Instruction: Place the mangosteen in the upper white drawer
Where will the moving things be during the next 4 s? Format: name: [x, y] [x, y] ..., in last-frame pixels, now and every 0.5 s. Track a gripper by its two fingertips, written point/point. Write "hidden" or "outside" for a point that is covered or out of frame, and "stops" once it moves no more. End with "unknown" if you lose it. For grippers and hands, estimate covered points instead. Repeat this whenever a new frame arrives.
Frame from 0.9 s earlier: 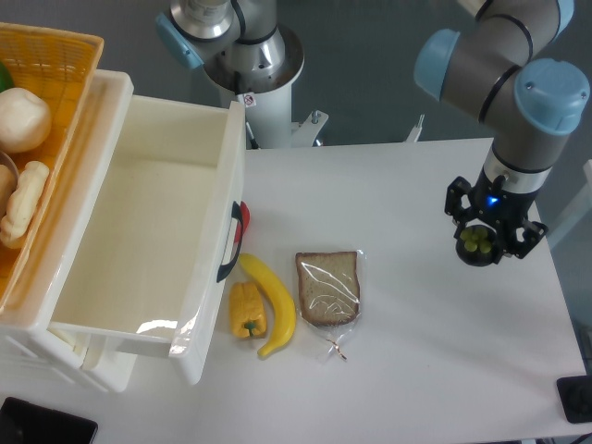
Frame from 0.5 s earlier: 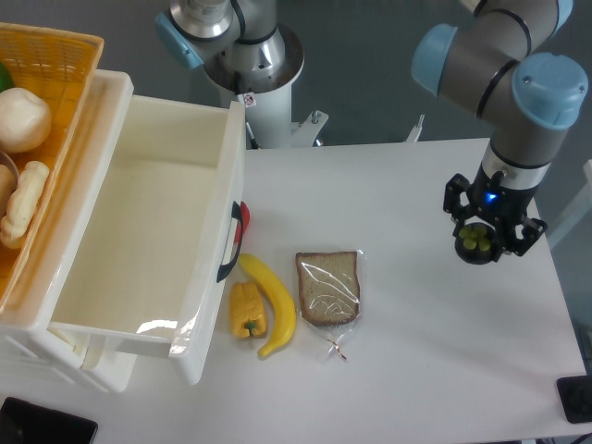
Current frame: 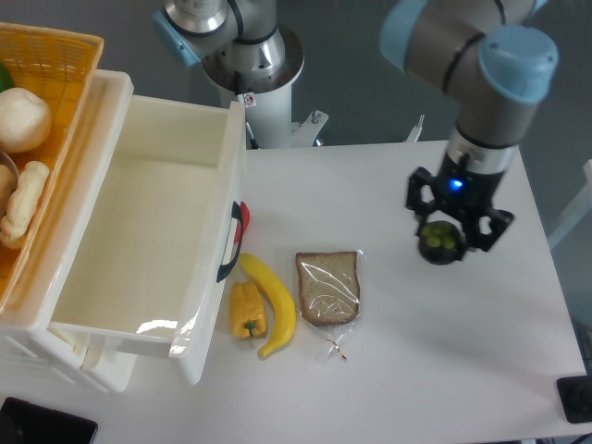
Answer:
dark mangosteen with green cap: [440, 243] [322, 227] [217, 214] [156, 218] [145, 236] [151, 251] [158, 266] stops
gripper: [445, 248]/[441, 246] [347, 231]/[343, 229] [208, 213]/[204, 209] [154, 221]/[150, 217] [146, 242]/[138, 230] [157, 254]/[130, 216] [160, 253]/[123, 208] [227, 257]/[181, 216] [347, 263]/[299, 227]

